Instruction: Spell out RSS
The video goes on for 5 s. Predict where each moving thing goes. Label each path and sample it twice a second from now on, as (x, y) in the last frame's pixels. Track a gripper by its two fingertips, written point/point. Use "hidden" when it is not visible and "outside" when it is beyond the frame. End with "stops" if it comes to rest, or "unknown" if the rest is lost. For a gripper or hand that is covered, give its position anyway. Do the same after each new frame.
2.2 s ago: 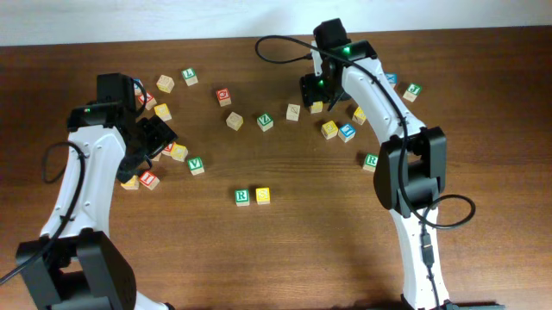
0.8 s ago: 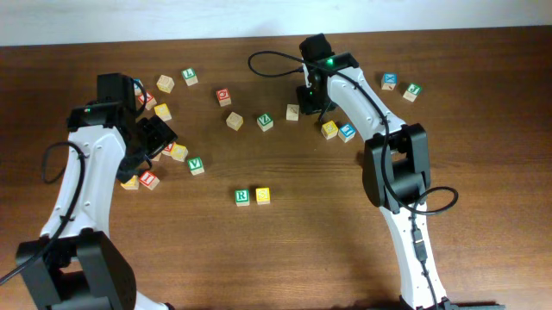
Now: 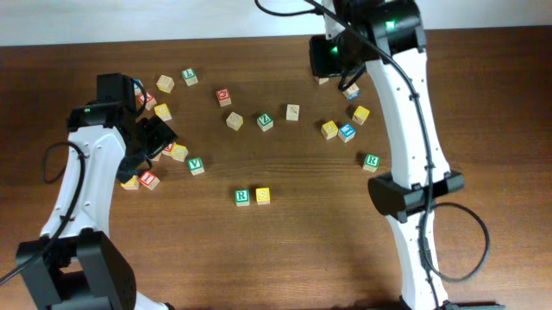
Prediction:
yellow S block: hidden hidden (291, 178) (286, 195) hidden hidden (285, 193) stops
robot's left gripper: (134, 170)/(167, 141) (134, 169)/(167, 141) (134, 170)/(167, 141) (134, 170)/(167, 141) (134, 169)/(167, 141) (134, 170)/(167, 141) (134, 169)/(167, 141) (134, 170)/(167, 141) (134, 170)/(167, 141) (170, 175)/(199, 158) (204, 189)/(204, 189)
robot's right gripper: (314, 68)/(322, 67) (300, 140)/(308, 138) (286, 180)/(293, 180) (282, 197)/(289, 196) (278, 196)/(287, 195) (276, 199)/(293, 198) (276, 179)/(295, 177) (359, 144)/(382, 146) (367, 144)/(391, 147) (368, 147)/(381, 148) (344, 177)/(349, 178)

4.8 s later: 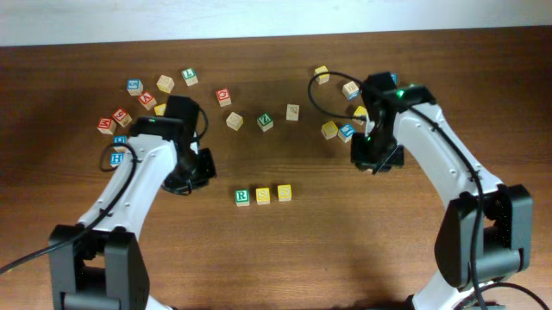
green R block: (242, 198) (242, 198) (244, 198) (246, 198) (248, 198) (250, 198) (257, 197) stops
robot's left gripper: (199, 184)/(203, 183) (211, 195)/(211, 195) (228, 199)/(228, 199) (235, 198)/(235, 198) (238, 202)/(238, 202) (239, 200)/(239, 200) (248, 197)/(248, 197) stops
robot's right gripper: (361, 169)/(367, 170) (327, 185)/(328, 185) (316, 187)/(317, 187) (316, 189)/(316, 189) (308, 193)/(308, 193) (308, 193)/(308, 193) (308, 192)/(308, 192) (303, 185)/(304, 185) (289, 173)/(289, 173) (285, 180)/(286, 180) (284, 180)/(285, 180)

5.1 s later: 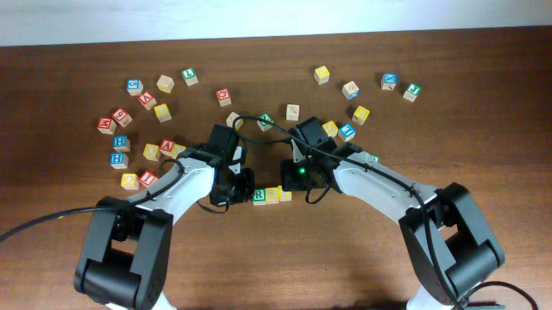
green R block: (259, 197) (259, 197) (259, 197) (261, 198) (267, 199) (269, 199) (274, 198) stops
yellow S block: (272, 195) (272, 195) (272, 195) (274, 196) (280, 197) (282, 197) (287, 197) stops
yellow S block: (285, 193) (285, 194) (285, 195) (287, 196) (294, 196) (296, 197) stops
robot's left gripper: (248, 196)/(248, 196) (248, 196)/(248, 196) (248, 196)/(248, 196) (248, 196)/(248, 196) (256, 198)/(256, 198) (262, 198)/(262, 198) (264, 197)/(264, 197) (264, 197)/(264, 197) (263, 197)/(263, 197) (258, 200)/(258, 200) (230, 201)/(230, 201)
robot's right gripper: (285, 182)/(285, 182) (283, 183)/(283, 183) (282, 182)/(282, 182) (279, 185)/(279, 185) (316, 188)/(317, 189) (310, 196)/(310, 196) (315, 195)/(315, 195) (310, 201)/(311, 201) (307, 197)/(307, 197) (307, 198)/(308, 198) (323, 200)/(323, 200)

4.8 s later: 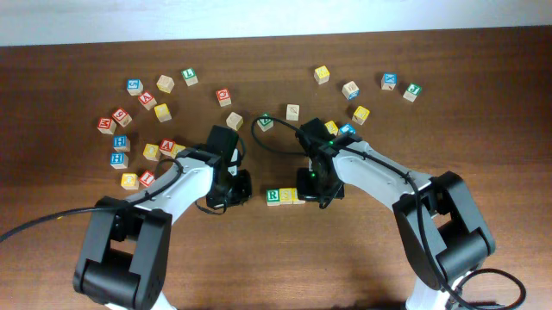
robot's left gripper: (243, 199)/(243, 199) (218, 180)/(218, 180) (188, 188)/(231, 178) stops
robot's right gripper: (309, 199)/(309, 199) (354, 184)/(356, 185) (387, 225)/(436, 229) (390, 238)/(439, 242) (388, 229)/(437, 233) (399, 202)/(445, 202) (388, 188)/(431, 184) (383, 184)/(426, 179) (382, 188)/(426, 184) stops

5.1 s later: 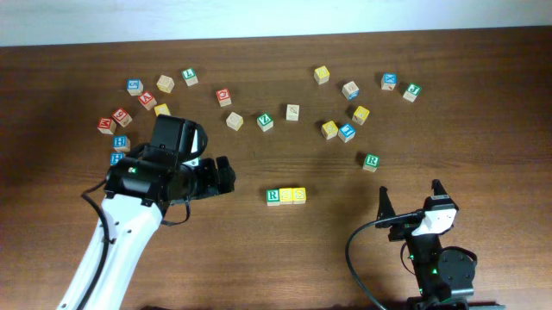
robot's left gripper: (187, 187)/(230, 177) (181, 180)/(225, 174) (152, 188)/(199, 188) (150, 211)/(198, 216) (144, 194)/(193, 199) (132, 200)/(178, 194) stops

